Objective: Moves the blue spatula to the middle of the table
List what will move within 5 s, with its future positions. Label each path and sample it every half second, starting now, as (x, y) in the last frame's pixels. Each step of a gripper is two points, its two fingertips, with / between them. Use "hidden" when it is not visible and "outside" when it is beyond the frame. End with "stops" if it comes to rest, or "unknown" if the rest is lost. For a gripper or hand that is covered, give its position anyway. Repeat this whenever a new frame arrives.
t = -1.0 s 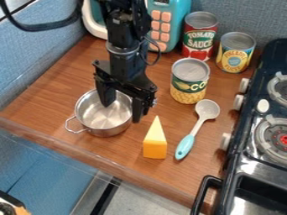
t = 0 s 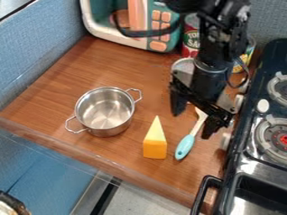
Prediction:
spoon-shaped spatula with blue handle: (197, 129) (197, 129) (197, 129) (199, 127) (201, 125) (198, 110) (194, 94) (180, 84) (149, 81) (125, 76) (137, 77)
green and yellow corn can: (190, 81) (190, 81) (190, 81) (190, 81) (190, 81) (189, 80) (181, 76) (165, 70) (134, 66) (108, 62) (107, 61)
small steel pot with two handles: (104, 112) (104, 112) (104, 112) (104, 112) (104, 112) (104, 112) (104, 112) (104, 112) (97, 113) (81, 116) (81, 116)
black robot gripper: (176, 115)/(205, 138) (180, 131)/(209, 151) (178, 136)/(204, 156) (180, 135)/(199, 150) (181, 134)/(194, 144) (179, 121)/(190, 128) (176, 105)/(187, 111) (164, 96)/(174, 101) (134, 92)/(144, 97) (110, 87)/(121, 92) (122, 88)/(132, 93)

